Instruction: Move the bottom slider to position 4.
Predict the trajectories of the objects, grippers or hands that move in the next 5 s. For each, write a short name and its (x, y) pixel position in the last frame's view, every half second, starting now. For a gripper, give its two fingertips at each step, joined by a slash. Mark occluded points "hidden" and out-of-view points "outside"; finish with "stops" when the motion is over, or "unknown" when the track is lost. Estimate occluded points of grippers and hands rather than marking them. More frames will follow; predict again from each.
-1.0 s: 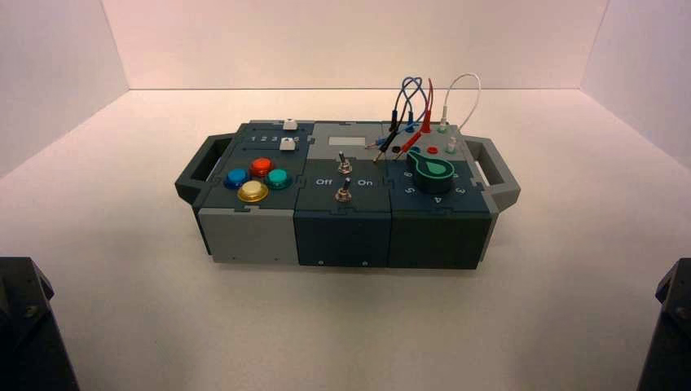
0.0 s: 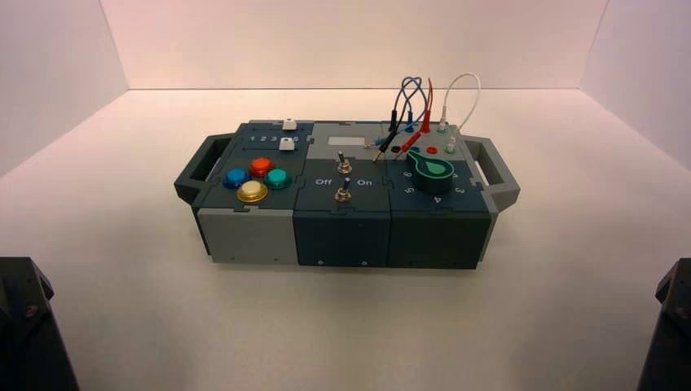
robot's left gripper: outside (123, 3)/(123, 3) (161, 36)/(161, 36) (161, 40)/(161, 40) (160, 44)/(160, 44) stops
robot's right gripper: outside (516, 6)/(516, 6) (421, 43)/(421, 43) (355, 103)/(355, 103) (331, 120)/(331, 120) (314, 134)/(314, 134) (306, 141)/(306, 141) (301, 139)/(301, 139) stops

